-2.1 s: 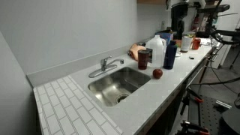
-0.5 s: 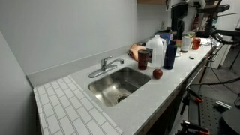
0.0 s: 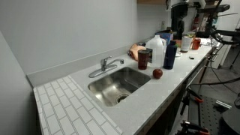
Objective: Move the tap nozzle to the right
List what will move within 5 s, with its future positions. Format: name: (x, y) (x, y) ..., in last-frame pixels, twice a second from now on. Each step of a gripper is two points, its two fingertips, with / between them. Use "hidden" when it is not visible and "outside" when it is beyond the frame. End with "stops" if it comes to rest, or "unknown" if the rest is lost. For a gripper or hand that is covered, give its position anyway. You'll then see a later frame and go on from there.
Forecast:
gripper: (180, 40)/(176, 40) (177, 41)/(174, 42) (167, 43)/(167, 47) (149, 44)/(150, 51) (146, 45)/(147, 52) (142, 44)/(142, 51) (127, 45)/(124, 52) (113, 55)/(109, 62) (110, 59)/(105, 65) (114, 62)/(109, 68) (114, 63)/(109, 69)

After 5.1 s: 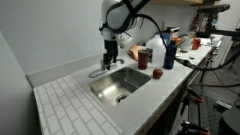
chrome tap nozzle: (115, 62) (115, 62) (117, 60) (117, 59) (118, 59) (118, 59) (118, 59) (117, 58) (116, 58) stops
gripper: (114, 63)/(109, 69) (115, 63)/(110, 69) (118, 60)/(112, 67) (119, 56)/(113, 63) (119, 52)/(113, 58) (120, 56)/(113, 62) (123, 59)/(117, 65) (122, 59)/(116, 66) (122, 57)/(116, 63) (122, 55)/(114, 60) (121, 53)/(113, 58)

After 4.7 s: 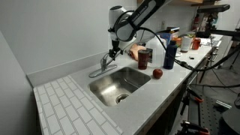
gripper: (121, 54)/(114, 60) (121, 53)/(113, 58) (121, 46)/(114, 52) (118, 40)/(110, 45) (114, 44)/(106, 50) (113, 46)/(106, 52) (116, 50)/(108, 55) (116, 51)/(109, 56) (115, 56)/(108, 61) (112, 57)/(106, 62) (118, 54)/(111, 59)

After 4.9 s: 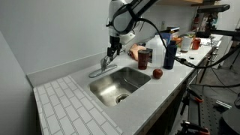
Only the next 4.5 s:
gripper: (118, 55)/(111, 60) (111, 50)/(105, 55) (110, 53)/(103, 58) (111, 57)/(105, 63) (113, 60)/(106, 65) (119, 54)/(113, 60) (124, 48)/(118, 54) (131, 46)/(125, 51) (133, 46)/(128, 52) (133, 46)/(128, 52)

